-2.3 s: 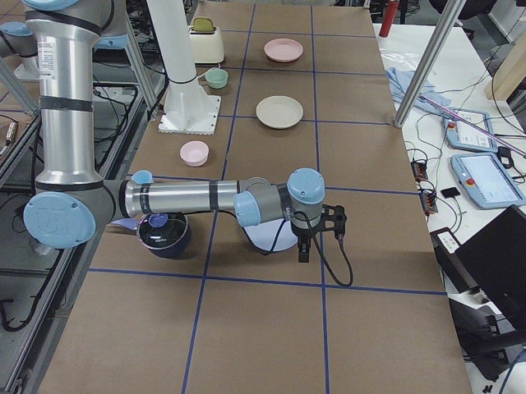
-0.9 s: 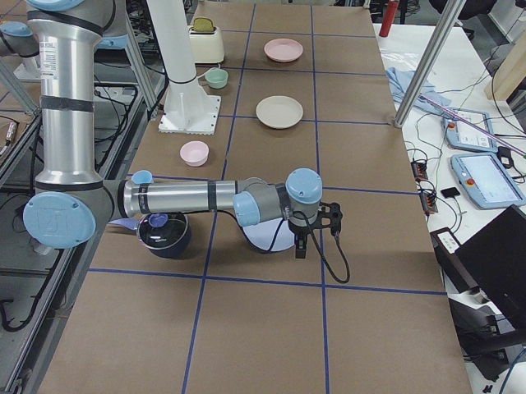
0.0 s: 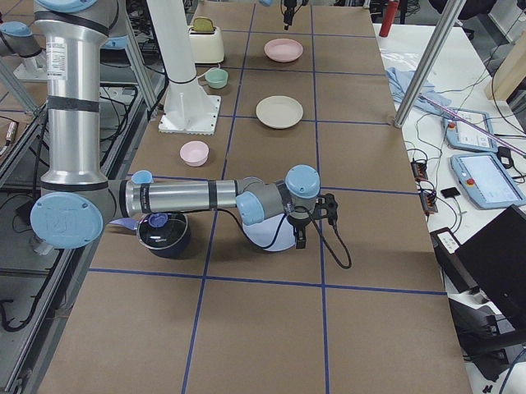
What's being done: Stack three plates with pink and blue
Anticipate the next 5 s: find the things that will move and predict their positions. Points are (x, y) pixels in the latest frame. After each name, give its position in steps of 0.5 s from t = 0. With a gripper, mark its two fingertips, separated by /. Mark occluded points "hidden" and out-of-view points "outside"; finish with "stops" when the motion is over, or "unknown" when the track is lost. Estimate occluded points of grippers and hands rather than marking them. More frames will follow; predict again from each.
pink plate: (284, 50) (284, 50) (284, 50) (283, 50) (283, 51) (286, 53) (291, 57) (289, 69) (283, 84) (278, 99) (278, 104)
robot's left gripper: (288, 25)/(285, 30) (290, 33)/(288, 38) (289, 37)/(287, 41) (287, 40)/(286, 43) (286, 42)/(285, 44) (286, 43)/(286, 44) (292, 48)/(292, 48) (283, 66)/(283, 66) (282, 81)/(282, 81) (280, 89)/(280, 89) (280, 92)/(280, 93)

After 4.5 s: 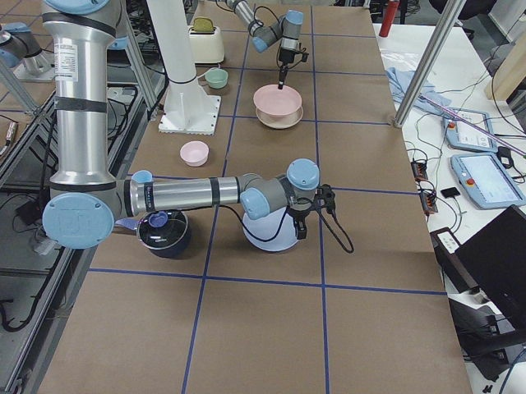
pink plate: (278, 100) (278, 104) (279, 107) stops
blue plate: (270, 229) (270, 229) (270, 229) (270, 229) (270, 229) (272, 226) (274, 222) (276, 217) (279, 212) (284, 177) (290, 132)
robot's left gripper: (280, 89)/(280, 90) (280, 93)/(280, 93) (281, 94)/(281, 95) (282, 95)/(281, 95) (285, 91)/(284, 94) (289, 78)/(288, 80) (290, 75)/(288, 77) (290, 74)/(289, 76) (290, 73)/(289, 75) (291, 69)/(290, 71) (294, 61)/(293, 64)
robot's right gripper: (294, 211)/(299, 234) (294, 210)/(299, 234) (294, 209)/(299, 233) (294, 209)/(299, 233) (294, 209)/(299, 233) (287, 224)/(291, 247) (282, 236)/(284, 260) (281, 238)/(281, 254) (281, 240)/(281, 242) (295, 187)/(295, 188) (292, 138)/(292, 139)

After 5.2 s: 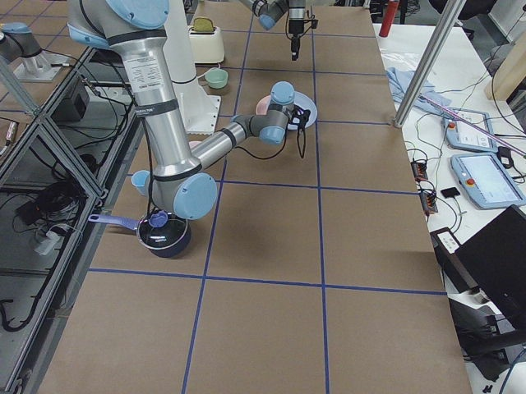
blue plate: (293, 111) (288, 108) (283, 106) (279, 105) (279, 107) stops
robot's left gripper: (296, 59)/(294, 61) (297, 58)/(295, 60) (297, 57)/(295, 59) (297, 57)/(294, 59) (297, 56)/(295, 58) (298, 45)/(295, 49) (301, 25)/(295, 30) (304, 4)/(297, 11) outside/(296, 7) stops
robot's right gripper: (283, 127)/(283, 128) (272, 120)/(272, 121) (271, 118)/(271, 119) (271, 118)/(271, 119) (276, 114)/(271, 124) (290, 132)/(283, 149) (298, 184)/(296, 205) (295, 231)/(298, 256) (293, 232)/(294, 259) (296, 234)/(298, 261) (296, 237)/(298, 264)

